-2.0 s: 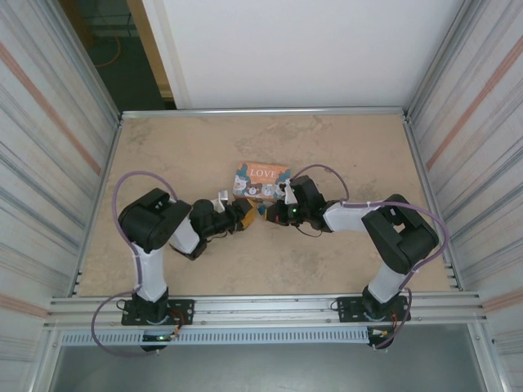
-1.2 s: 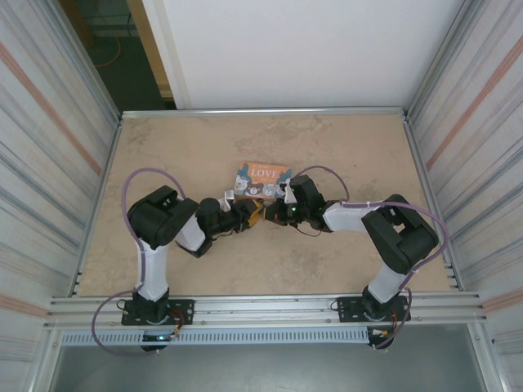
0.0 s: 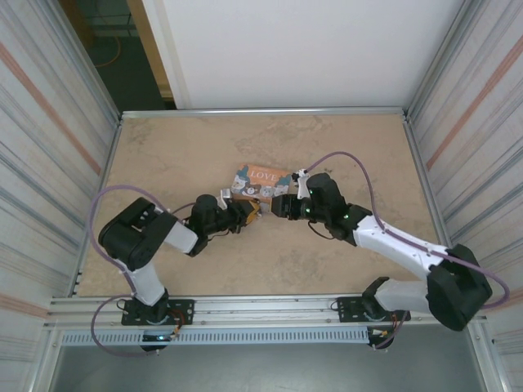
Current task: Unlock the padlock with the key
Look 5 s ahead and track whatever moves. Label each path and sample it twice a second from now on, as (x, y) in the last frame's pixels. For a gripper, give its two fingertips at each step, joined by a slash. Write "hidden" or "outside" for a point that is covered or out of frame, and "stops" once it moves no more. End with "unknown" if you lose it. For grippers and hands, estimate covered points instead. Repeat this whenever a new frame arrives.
small blue padlock: (257, 208) (252, 214) (251, 216) (251, 216) (251, 216) hidden hidden hidden hidden hidden hidden
small silver key: (264, 210) (260, 217) (259, 218) (259, 220) (258, 220) hidden hidden hidden hidden hidden hidden
robot's left gripper: (258, 210)/(259, 208) (253, 216)/(254, 214) (253, 216)/(254, 214) (253, 217)/(254, 215) (253, 217)/(254, 215) (253, 216)/(254, 215) (253, 216)/(254, 214) (251, 215)/(252, 213) (250, 212)/(251, 210) (252, 211)/(253, 210) (262, 220)/(263, 218)
robot's right gripper: (271, 203)/(280, 202) (269, 214)/(279, 201) (264, 234)/(268, 218) (261, 232)/(264, 220) (260, 230)/(262, 222) (256, 224)/(257, 219) (254, 222)/(255, 220) (254, 220)/(254, 220) (253, 216)/(253, 216) (255, 215)/(255, 215) (265, 224)/(265, 224)

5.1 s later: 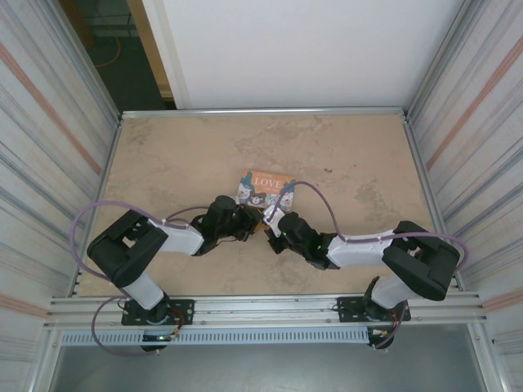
orange LOVE tin box: (265, 193) (269, 194) (274, 194) stops
small blue padlock: hidden hidden (280, 215) (283, 217) (286, 220) stops
small silver key: hidden hidden (288, 219) (290, 222) (293, 225) (295, 227) hidden hidden hidden (292, 229) (290, 230)
robot's left gripper: (265, 221)/(266, 219) (274, 229)/(277, 223) (258, 217)/(263, 211) (234, 201)/(242, 197) (224, 202)/(233, 198) (217, 202)/(228, 197) (222, 204)/(233, 199) (241, 200)/(251, 195) (246, 206)/(256, 201) (247, 208)/(256, 204) (249, 213)/(258, 208)
robot's right gripper: (268, 225)/(268, 225) (282, 222)/(282, 222) (289, 219)/(289, 219) (293, 225)/(293, 225) (295, 229)/(295, 229) (294, 231)/(296, 231) (292, 226)/(303, 228) (287, 218)/(301, 220) (285, 214)/(298, 216) (284, 213)/(298, 213) (285, 207)/(298, 205)

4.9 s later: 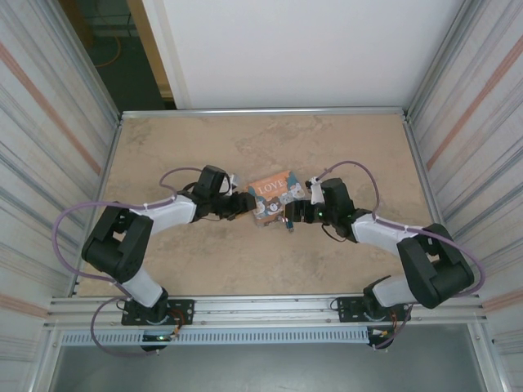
robot's left gripper: (248, 212)/(257, 208) (249, 214)/(258, 210) (244, 217)/(254, 212) (251, 201)/(259, 197) (263, 200)/(270, 197) (263, 203)/(270, 200) stops
robot's right gripper: (285, 208)/(299, 207) (282, 204)/(295, 202) (287, 202)/(300, 199) (287, 210)/(300, 208) (281, 213)/(294, 210) (278, 215)/(289, 211) (277, 218)/(287, 215) (277, 218)/(284, 216) (278, 218)/(283, 216) stops

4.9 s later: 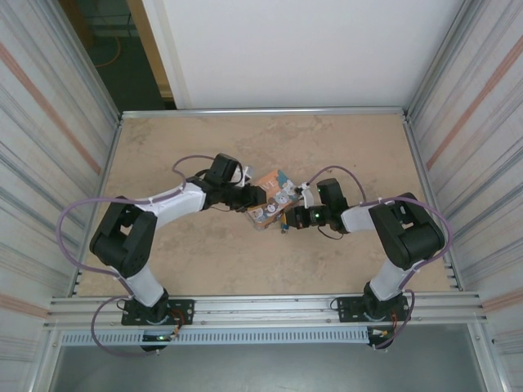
orange LOVE tin box: (272, 199) (268, 199) (265, 198) (263, 197) (263, 197) (258, 195) (255, 195) (253, 195) (251, 194) stops
small blue padlock: (284, 225) (284, 222) (284, 217) (284, 211) (289, 207) (293, 208) (295, 208) (298, 208) (300, 207) (302, 210) (304, 213)
small silver key: (284, 232) (283, 229) (282, 225) (281, 218) (286, 214) (290, 214) (293, 214) (296, 214) (299, 213) (301, 216) (304, 219)
robot's left gripper: (262, 206)/(268, 203) (260, 208)/(266, 205) (260, 208)/(267, 205) (261, 208)/(267, 206) (259, 207)/(266, 205) (251, 205)/(257, 201) (239, 198)/(245, 194) (234, 191)/(241, 188) (217, 193)/(225, 191) (192, 198)/(204, 196) (162, 200)/(190, 198)
robot's right gripper: (282, 218)/(282, 218) (283, 214)/(283, 214) (283, 210)/(283, 210) (284, 204)/(284, 204) (290, 199)/(290, 199) (293, 200)/(294, 200) (296, 200)/(296, 200) (298, 202)/(298, 202) (302, 198)/(302, 198) (306, 203)/(306, 203) (306, 202)/(306, 202)

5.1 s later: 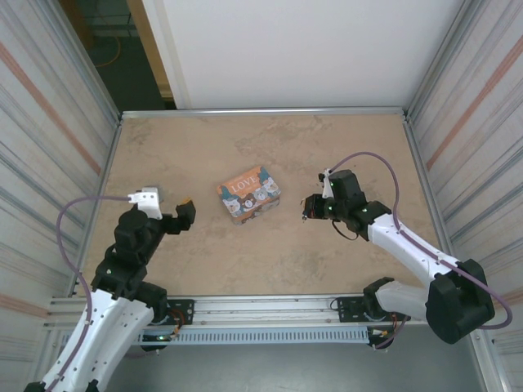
small blue padlock: (305, 213) (304, 221) (303, 231) (300, 248) stops
small silver key: (304, 220) (304, 228) (303, 239) (301, 256) stops
robot's right gripper: (306, 204)/(306, 204) (303, 208)/(303, 208) (302, 227)/(302, 227) (298, 243)/(298, 243) (297, 244)/(297, 244) (296, 243)/(301, 243) (294, 229)/(313, 227) (316, 202)/(343, 206) (337, 195)/(365, 201) (361, 200)/(389, 209) (357, 198)/(384, 204)

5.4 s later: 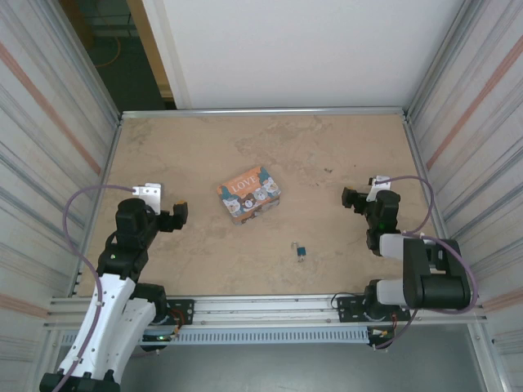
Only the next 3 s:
robot's left gripper: (150, 200)/(181, 203) (149, 202)/(180, 203) (146, 190)/(176, 188) (155, 191)/(184, 191) (162, 188)/(189, 190) (159, 182)/(186, 183) (159, 182)/(186, 184)
robot's right gripper: (350, 188)/(377, 190) (349, 178)/(375, 180) stops

